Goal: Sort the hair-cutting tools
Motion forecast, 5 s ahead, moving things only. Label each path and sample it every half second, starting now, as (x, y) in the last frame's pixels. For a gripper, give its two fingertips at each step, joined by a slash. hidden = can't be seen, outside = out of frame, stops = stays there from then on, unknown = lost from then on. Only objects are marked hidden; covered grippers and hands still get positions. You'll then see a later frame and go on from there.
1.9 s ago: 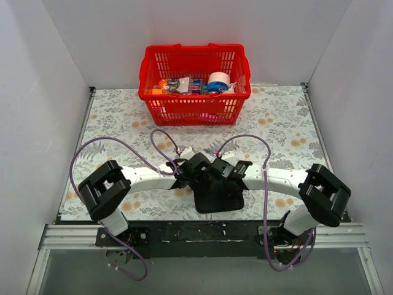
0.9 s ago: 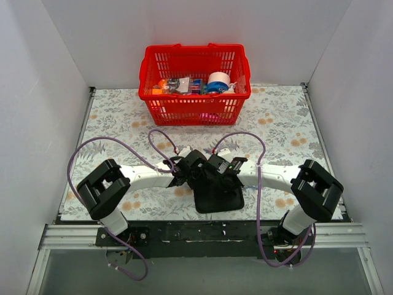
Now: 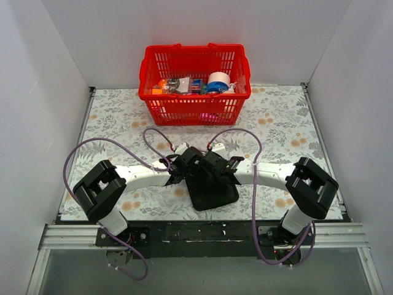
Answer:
black zippered tool case: (210, 184) (209, 183) (209, 183) (209, 183) (208, 183) (207, 183) (204, 181) (187, 179) (169, 178) (165, 175) (166, 171)
black hair clip: hidden hidden (217, 174) (217, 174) (217, 174) (215, 173) (211, 171) (191, 169) hidden hidden hidden
robot's left gripper: (201, 180)/(208, 176) (203, 177)/(210, 173) (198, 185)/(205, 181) (176, 157)/(186, 151) (163, 164)/(181, 154) (166, 169)/(185, 159) (167, 174)/(185, 165) (158, 166)/(178, 155) (151, 165)/(171, 155) (151, 169)/(171, 159) (152, 168)/(172, 159)
robot's right gripper: (220, 179)/(224, 178) (219, 178)/(224, 176) (213, 165)/(223, 164) (230, 185)/(243, 185) (231, 197)/(246, 198) (230, 195)/(237, 196) (232, 190)/(232, 190) (212, 175)/(212, 175) (189, 165)/(189, 165) (182, 155)/(182, 155) (184, 149)/(184, 149)

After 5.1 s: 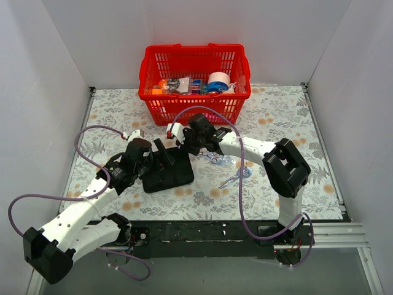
silver scissors in clear sleeve: (236, 177) (236, 177) (236, 177) (236, 177) (236, 177) (235, 178) (231, 180) (228, 183) stops
robot's left gripper: (153, 168)/(172, 159) (153, 169)/(172, 159) (152, 171)/(172, 162) (157, 172)/(176, 161) (157, 173)/(177, 162) (157, 174)/(177, 164) (158, 174)/(177, 163) (157, 176)/(175, 165) stops
robot's right gripper: (184, 150)/(184, 149) (189, 144)/(195, 130) (222, 161)/(232, 149) (244, 168)/(259, 162) (245, 161)/(260, 160) (249, 166)/(265, 166) (248, 176)/(264, 177) (248, 180)/(264, 181) (229, 172)/(244, 165) (224, 184)/(235, 174) (225, 186)/(236, 177)

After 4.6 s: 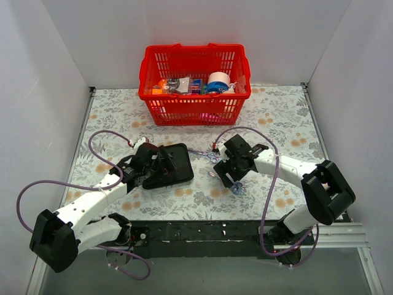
silver scissors in clear sleeve: (227, 183) (227, 184) (227, 184) (227, 186) (227, 190) (230, 189) (218, 176) (206, 173) (197, 175) (199, 176) (203, 179)
robot's left gripper: (156, 176)/(175, 166) (156, 176)/(175, 166) (156, 176)/(175, 166) (156, 176)/(175, 165) (154, 178)/(173, 167) (149, 190)/(167, 177) (148, 193)/(165, 179) (145, 194)/(161, 178) (145, 195)/(160, 178) (141, 193)/(158, 178) (127, 177)/(148, 168)
robot's right gripper: (225, 185)/(237, 175) (224, 187)/(234, 178) (221, 189)/(232, 182) (224, 190)/(232, 185) (228, 190)/(228, 190) (235, 190)/(235, 190) (220, 179)/(220, 179) (208, 174)/(208, 174) (199, 170)/(199, 170) (204, 175)/(204, 175) (205, 176)/(205, 176)

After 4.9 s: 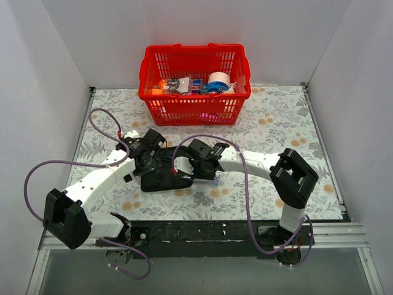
black zippered tool case: (166, 169) (166, 169) (166, 168) (170, 166) (176, 163) (189, 159) stops
silver scissors in clear sleeve: (203, 179) (202, 178) (202, 177) (203, 178) (205, 180) (210, 180) (212, 174) (217, 167) (218, 168) (218, 170) (215, 171)
robot's left gripper: (129, 177)/(150, 167) (124, 173)/(147, 168) (126, 177)/(148, 172) (132, 179)/(150, 172) (148, 174)/(165, 166) (164, 166)/(181, 160) (149, 172)/(167, 166) (148, 176)/(166, 170) (148, 177)/(166, 170) (149, 177)/(167, 171) (152, 177)/(170, 170)
robot's right gripper: (205, 177)/(205, 177) (205, 176)/(205, 176) (203, 174)/(203, 174) (204, 174)/(204, 174) (208, 177)/(208, 177) (214, 176)/(214, 176) (214, 170)/(214, 170) (218, 164)/(218, 164) (221, 166)/(221, 166) (225, 170)/(225, 170) (224, 171)/(224, 171)

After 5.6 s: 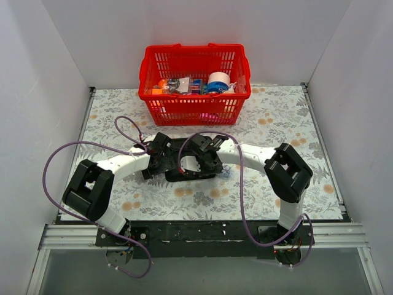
black zippered tool case: (189, 159) (189, 159) (188, 159) (188, 159) (187, 160) (187, 160) (188, 161) (190, 165) (192, 168) (194, 170) (195, 170)
silver scissors in clear sleeve: (212, 172) (206, 172) (201, 173) (200, 174) (199, 174) (199, 174) (198, 176) (198, 182) (199, 186) stops
robot's left gripper: (152, 177)/(170, 170) (152, 177)/(170, 170) (152, 177)/(170, 170) (152, 177)/(169, 170) (151, 177)/(169, 170) (151, 177)/(169, 170) (152, 177)/(170, 170) (152, 177)/(170, 170) (160, 171)/(171, 166) (168, 166)/(170, 165) (169, 166)/(171, 165)
robot's right gripper: (216, 171)/(216, 171) (208, 169)/(208, 169) (204, 171)/(204, 171) (201, 172)/(201, 172) (200, 172)/(200, 172) (201, 171)/(201, 171) (201, 174)/(201, 174) (200, 180)/(200, 180) (200, 186)/(200, 186) stops

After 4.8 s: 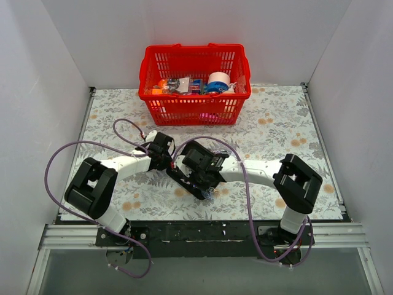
black zippered tool case: (194, 170) (199, 172) (203, 176) (205, 180) stops
silver scissors in clear sleeve: (199, 188) (203, 190) (208, 193) (207, 199) (206, 203) (207, 202) (210, 200) stops
robot's left gripper: (169, 166)/(170, 165) (173, 170)/(174, 169) (175, 177)/(177, 176) (175, 177)/(177, 177) (176, 178)/(177, 177) stops
robot's right gripper: (199, 187)/(199, 187) (205, 188)/(205, 188) (211, 191)/(211, 191) (207, 198)/(207, 198) (205, 202)/(205, 202) (201, 198)/(202, 196) (208, 183)/(212, 178) (217, 182)/(229, 170) (218, 207)/(227, 196) (219, 212)/(227, 203) (218, 205)/(227, 195)

